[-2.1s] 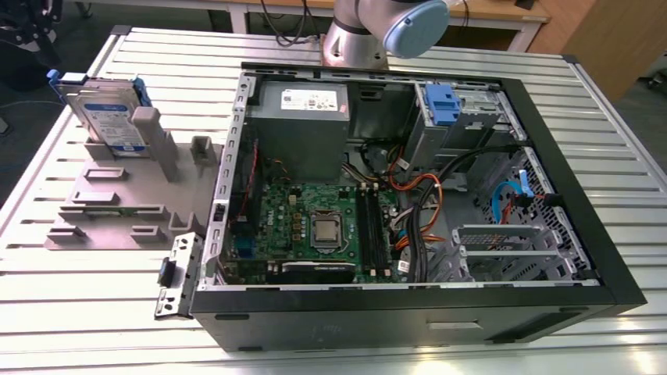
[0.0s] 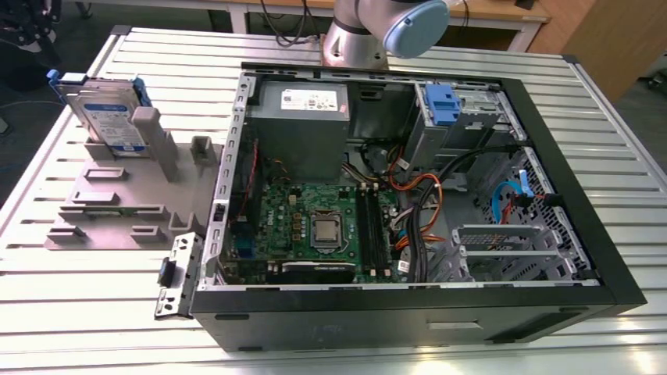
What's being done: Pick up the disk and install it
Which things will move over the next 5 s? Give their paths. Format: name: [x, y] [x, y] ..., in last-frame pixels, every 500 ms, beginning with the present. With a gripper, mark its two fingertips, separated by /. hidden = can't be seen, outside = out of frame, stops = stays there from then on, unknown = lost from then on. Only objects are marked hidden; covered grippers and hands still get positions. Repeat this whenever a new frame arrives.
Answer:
gripper: [57, 67]/[57, 67] [60, 65]/[60, 66] [67, 63]/[60, 69] [74, 64]/[59, 78] [77, 64]/[59, 83] [77, 64]/[59, 83] [78, 64]/[59, 84] [80, 68]/[62, 87] [82, 71]/[66, 90] [82, 73]/[67, 93] [84, 75]/[69, 95]

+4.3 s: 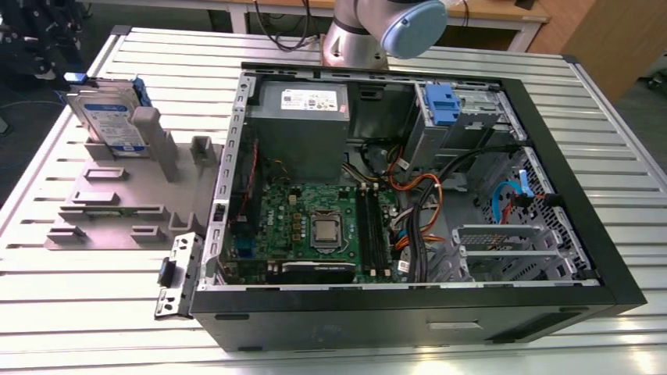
gripper: [82, 72]/[67, 92] [83, 74]/[68, 94] [84, 75]/[70, 96] [85, 79]/[72, 99] [87, 82]/[74, 103] [88, 83]/[75, 103] [88, 86]/[77, 106] [89, 88]/[79, 109] stops

